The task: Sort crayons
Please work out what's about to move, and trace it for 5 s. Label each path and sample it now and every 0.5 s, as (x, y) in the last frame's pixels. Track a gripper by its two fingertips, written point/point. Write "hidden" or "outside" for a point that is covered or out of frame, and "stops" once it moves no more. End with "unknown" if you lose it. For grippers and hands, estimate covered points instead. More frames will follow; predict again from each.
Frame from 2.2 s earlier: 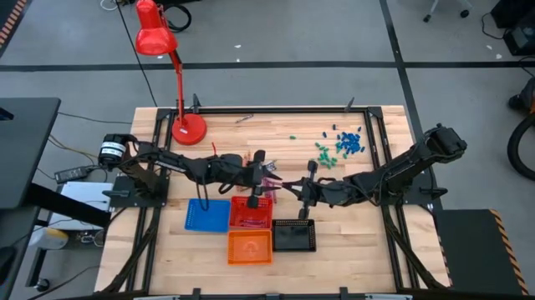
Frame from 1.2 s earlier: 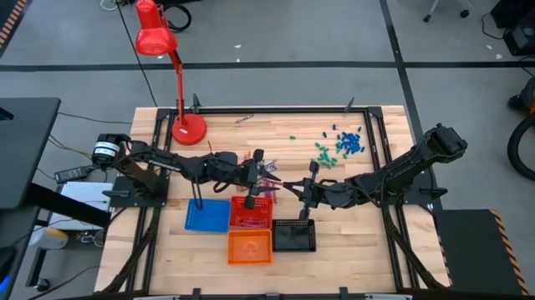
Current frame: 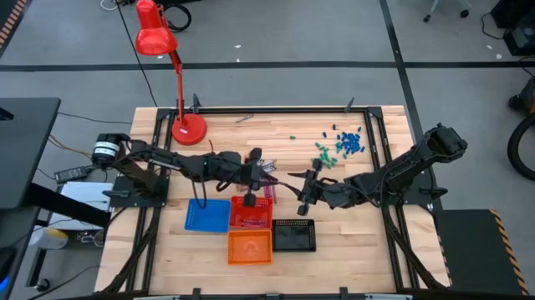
pink crayon: (283, 182) (263, 194) (255, 210) stops
robot's left gripper: (278, 180)/(277, 183) (263, 195)/(263, 197) (260, 210)/(259, 212) (262, 207)/(262, 210) (261, 204)/(260, 212) (256, 173)/(258, 180) (244, 161)/(247, 167) (246, 149)/(249, 156) (239, 134)/(243, 139) (237, 122)/(241, 127) (237, 113)/(241, 118)
robot's right gripper: (285, 183)/(288, 174) (293, 175)/(297, 167) (289, 176)/(292, 168) (288, 176)/(292, 168) (288, 177)/(292, 168) (288, 178)/(291, 169) (288, 178)/(291, 169) (286, 180)/(289, 171) (286, 178)/(288, 170) (284, 177)/(286, 169) (282, 175)/(285, 167)

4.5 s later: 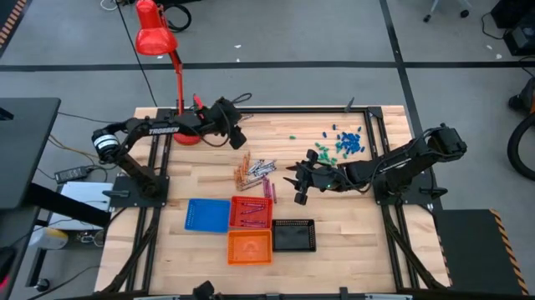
robot's left gripper: (237, 122)/(241, 127) (237, 113)/(241, 118) (239, 113)/(242, 118) (237, 115)/(240, 120) (236, 117)/(239, 122) (233, 121)/(235, 126) (243, 128)/(245, 134) (240, 150)/(242, 156) (230, 148)/(232, 154) (227, 130)/(231, 136) (231, 119)/(235, 124)
robot's right gripper: (284, 177)/(286, 169) (282, 175)/(285, 167) (282, 177)/(284, 169) (282, 178)/(283, 169) (280, 178)/(282, 169) (279, 175)/(281, 166) (274, 177)/(276, 169) (263, 163)/(265, 155) (246, 148)/(248, 141) (249, 141)/(251, 134) (256, 143)/(259, 136)

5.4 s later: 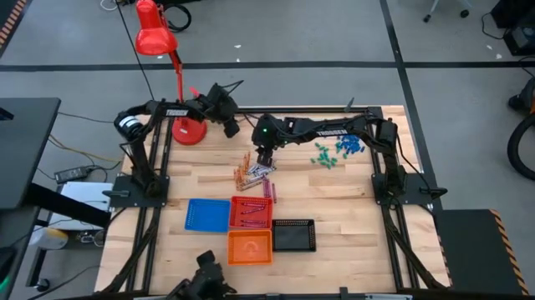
robot's left gripper: (234, 116)/(237, 121) (237, 118)/(239, 123) (238, 121)/(238, 121) (237, 123)/(237, 124) (238, 125)/(238, 126) (216, 154)/(217, 159) (193, 176)/(192, 183) (192, 176)/(192, 184) (187, 189)/(187, 197) (183, 198)/(184, 205) (186, 199)/(187, 206)
robot's right gripper: (255, 152)/(257, 145) (252, 159)/(254, 152) (254, 160)/(255, 153) (259, 156)/(261, 148) (267, 156)/(269, 148) (268, 166)/(269, 159) (270, 170)/(271, 162) (268, 170)/(269, 162) (267, 176)/(268, 168) stops

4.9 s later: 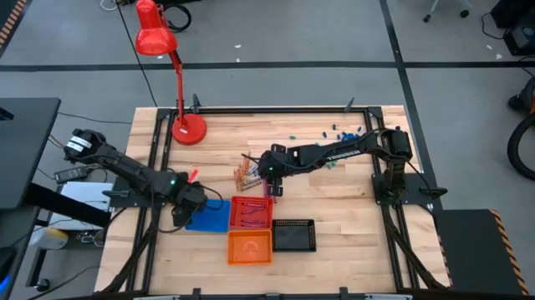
robot's left gripper: (186, 199)/(186, 207) (187, 200)/(188, 207) (189, 203)/(189, 206) (188, 202)/(188, 203) (183, 199)/(184, 200) (196, 194)/(196, 196) (209, 213)/(209, 215) (206, 212)/(206, 218) (222, 189)/(222, 196) (233, 169)/(232, 176) (240, 158)/(241, 165)
robot's right gripper: (265, 178)/(265, 169) (264, 178)/(265, 170) (264, 178)/(265, 170) (264, 178)/(265, 170) (264, 178)/(265, 170) (264, 178)/(265, 170) (265, 178)/(266, 170) (265, 178)/(266, 170) (273, 174)/(275, 165) (284, 184)/(285, 175) (287, 190)/(289, 181)

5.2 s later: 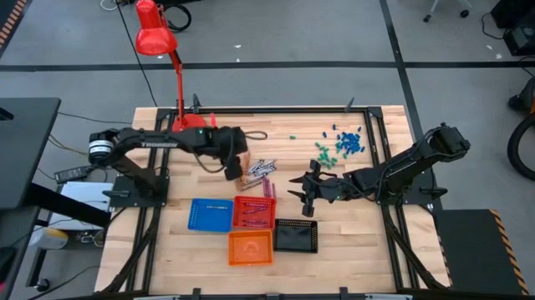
orange crayon: (247, 161) hidden hidden hidden hidden hidden hidden (245, 160) hidden (278, 211) (286, 215)
orange crayon: (237, 177) (237, 177) (237, 177) (237, 177) (228, 183) (214, 193) (209, 194) stops
orange crayon: (240, 173) (240, 173) (240, 173) (240, 173) (231, 178) (217, 186) (211, 191) stops
robot's left gripper: (238, 153)/(240, 159) (246, 153)/(248, 159) (243, 154)/(246, 159) (242, 154)/(246, 159) (243, 160)/(246, 165) (243, 163)/(244, 164) (243, 163)/(243, 164) (246, 164)/(246, 166) (261, 195)/(261, 197) (283, 210)/(283, 211) (291, 224)/(291, 225)
robot's right gripper: (288, 190)/(289, 182) (288, 186)/(290, 178) (287, 185)/(289, 176) (287, 185)/(288, 176) (286, 186)/(288, 177) (286, 186)/(288, 177) (286, 187)/(288, 178) (286, 187)/(288, 178) (289, 180)/(291, 171) (302, 159)/(307, 152) (300, 166)/(304, 158)

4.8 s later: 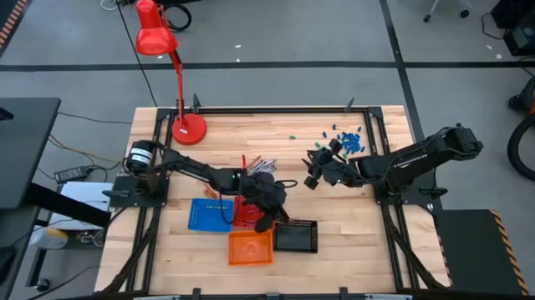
orange crayon: (283, 219) (290, 209) (300, 199) (304, 196) (304, 196) (305, 196) (305, 206) (298, 227) (295, 234) stops
robot's left gripper: (289, 220)/(288, 221) (292, 215)/(291, 217) (303, 197)/(302, 199) (306, 194)/(306, 196) (307, 194)/(306, 196) (305, 189)/(304, 194) (283, 191)/(280, 200) (266, 184)/(265, 193) (256, 181)/(257, 189) (249, 164)/(250, 171) (250, 154)/(253, 160)
robot's right gripper: (302, 159)/(307, 152) (299, 186)/(300, 178) (297, 201)/(297, 191) (295, 199)/(295, 189) (294, 194)/(295, 189) (295, 191)/(296, 189) (298, 206)/(298, 204) (295, 237)/(295, 235) (305, 248)/(305, 243) (301, 233)/(301, 225) (296, 214)/(297, 206)

